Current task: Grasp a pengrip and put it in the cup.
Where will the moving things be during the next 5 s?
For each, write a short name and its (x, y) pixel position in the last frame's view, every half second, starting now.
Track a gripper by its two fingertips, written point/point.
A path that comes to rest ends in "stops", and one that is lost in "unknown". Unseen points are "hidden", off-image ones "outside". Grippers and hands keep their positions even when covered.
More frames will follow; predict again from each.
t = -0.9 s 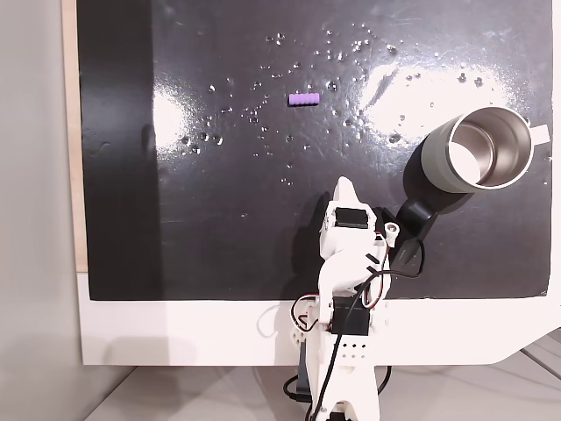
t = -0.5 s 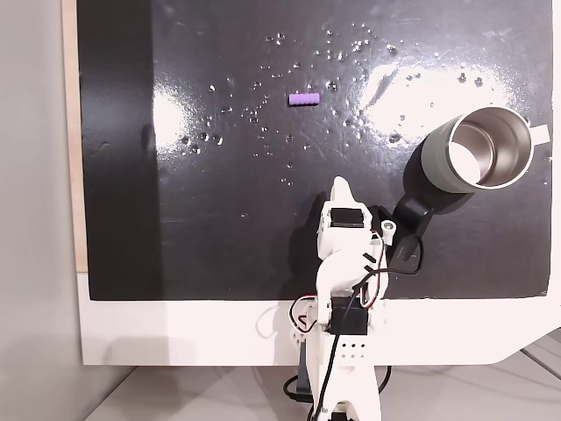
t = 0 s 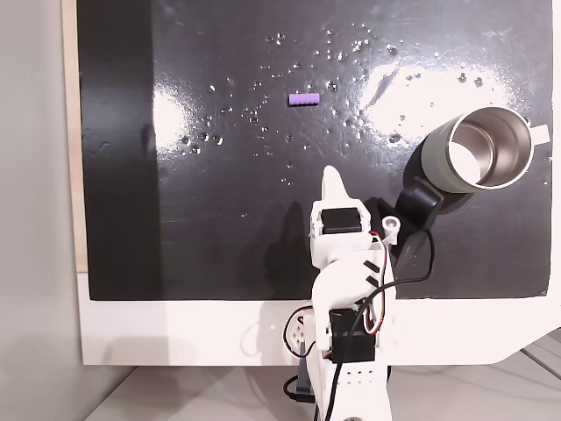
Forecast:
purple pen grip: (304, 99) (304, 99) (304, 99) (304, 99) (304, 99) hidden hidden hidden (369, 158) (455, 156) (511, 158)
gripper: (327, 167)/(327, 167) (357, 119)/(357, 119) (376, 98)/(377, 98) (363, 100)/(363, 100) (334, 99)/(358, 103) (310, 102)/(336, 103) (306, 103)/(307, 103) (307, 107)/(307, 107) (324, 157)/(325, 157) (470, 145)/(471, 145) (523, 160)/(523, 160)

